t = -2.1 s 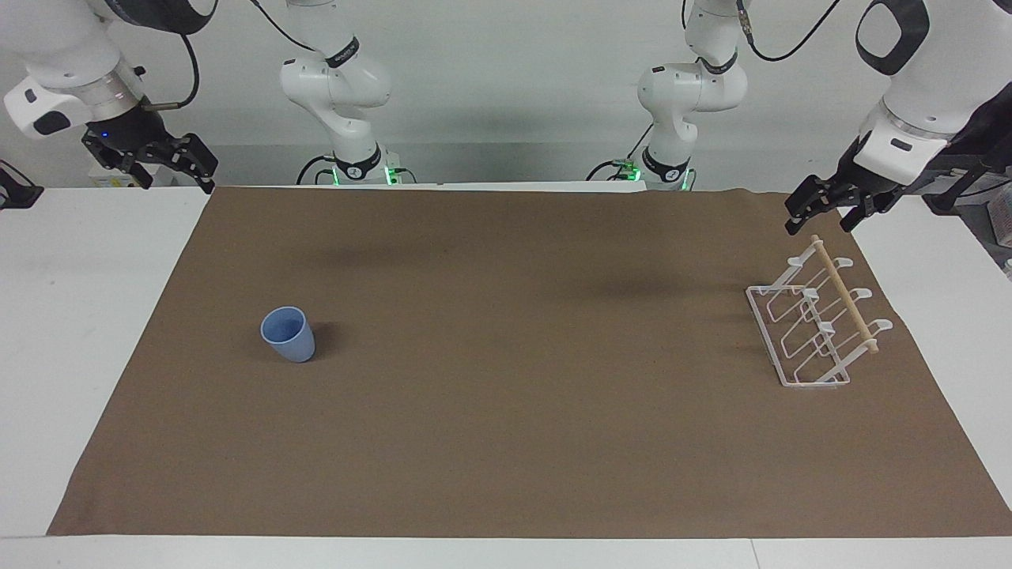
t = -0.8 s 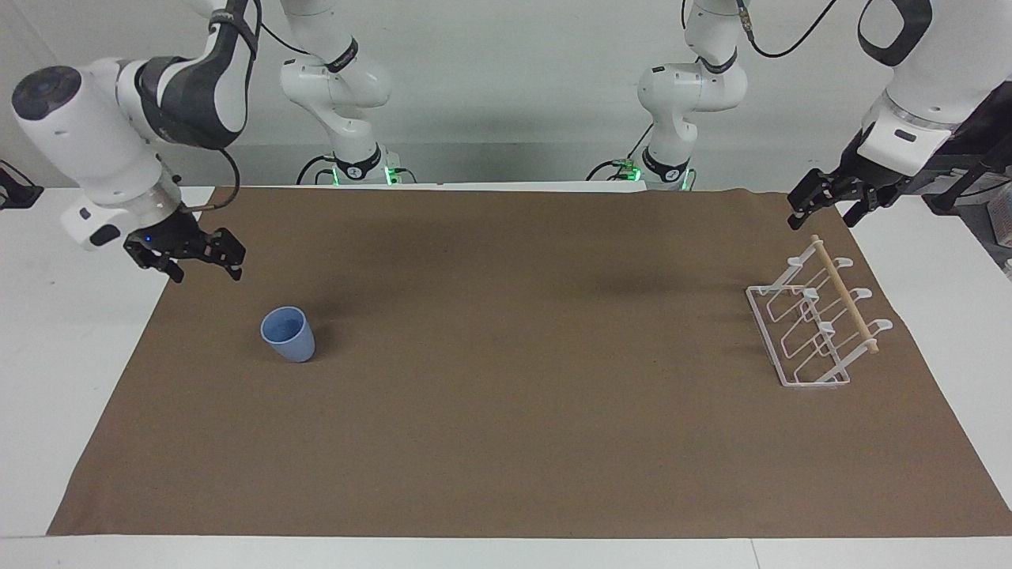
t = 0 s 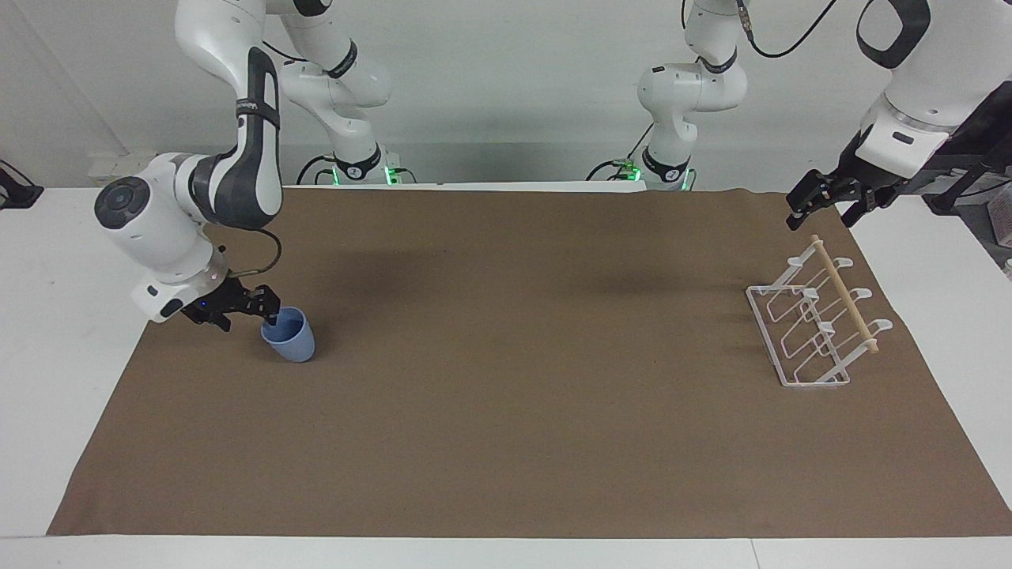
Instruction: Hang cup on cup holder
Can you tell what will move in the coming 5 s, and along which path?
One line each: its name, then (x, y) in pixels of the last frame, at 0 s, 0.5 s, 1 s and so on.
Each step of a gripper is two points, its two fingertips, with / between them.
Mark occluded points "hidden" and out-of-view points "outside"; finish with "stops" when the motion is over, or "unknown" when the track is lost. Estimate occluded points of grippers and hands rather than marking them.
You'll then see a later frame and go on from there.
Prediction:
blue plastic cup: (288, 333) (288, 333) (285, 333) (327, 301) (389, 256) (500, 227) (552, 231) (550, 234) stops
robot's left gripper: (796, 224)/(848, 220) (796, 223)/(848, 220) (796, 223)/(848, 220) (796, 222)/(848, 219) (792, 222)/(843, 218) (769, 221)/(815, 211) (701, 233)/(726, 210) (652, 251)/(648, 219) (594, 259)/(584, 222) (574, 270)/(562, 233) (559, 267)/(549, 233)
robot's right gripper: (230, 327)/(273, 321) (245, 335)/(274, 331) (262, 334)/(265, 333) (296, 316)/(299, 316) (365, 264)/(367, 262) (477, 231)/(478, 230) (531, 233)/(533, 233) (527, 237)/(529, 236) stops

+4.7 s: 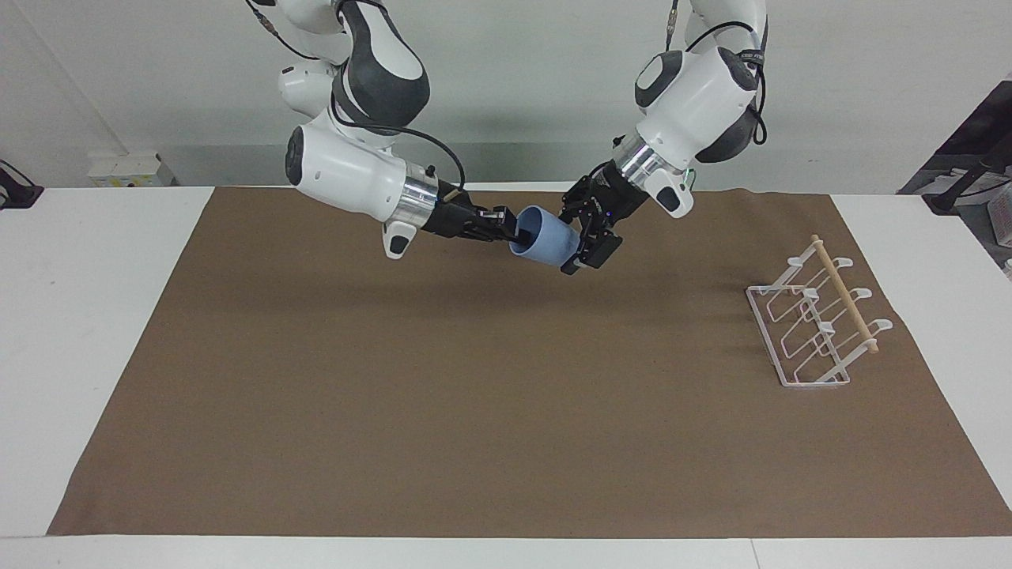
blue plastic cup: (547, 237) (546, 239) (546, 239) (571, 247) (668, 273) (812, 289) (870, 303) (856, 317) (857, 324) (854, 328) (825, 337)
robot's left gripper: (567, 270)/(556, 233) (557, 266)/(548, 236) (557, 266)/(548, 236) (568, 267)/(561, 236) (677, 298)/(670, 268) (850, 302)/(845, 268) (885, 323)/(894, 286) (858, 343)/(872, 306) (860, 346)/(874, 309) (855, 351)/(871, 316) (845, 352)/(864, 312)
robot's right gripper: (525, 239)/(527, 239) (524, 240)/(526, 240) (521, 240)/(531, 238) (463, 251)/(496, 244) (347, 258)/(389, 258) (230, 220)/(283, 229) (184, 184)/(243, 194) (198, 188)/(257, 195) (194, 187)/(253, 195) stops

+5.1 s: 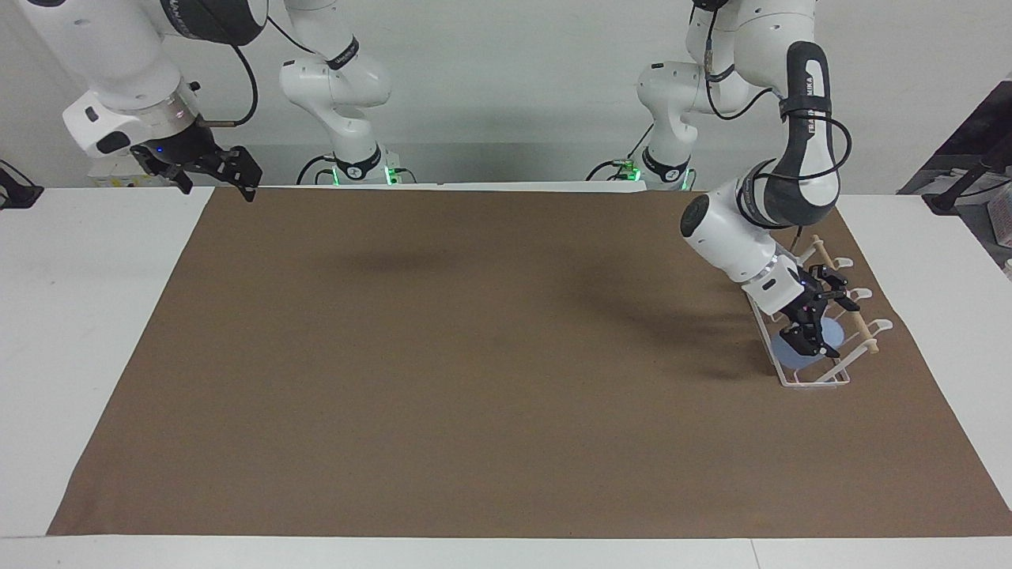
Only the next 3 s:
robot's left gripper: (840, 352)/(858, 309) (839, 345)/(858, 301) (826, 307)/(852, 267) (782, 270)/(828, 250) (801, 241)/(856, 234) (815, 235)/(871, 232) (823, 241)/(877, 234)

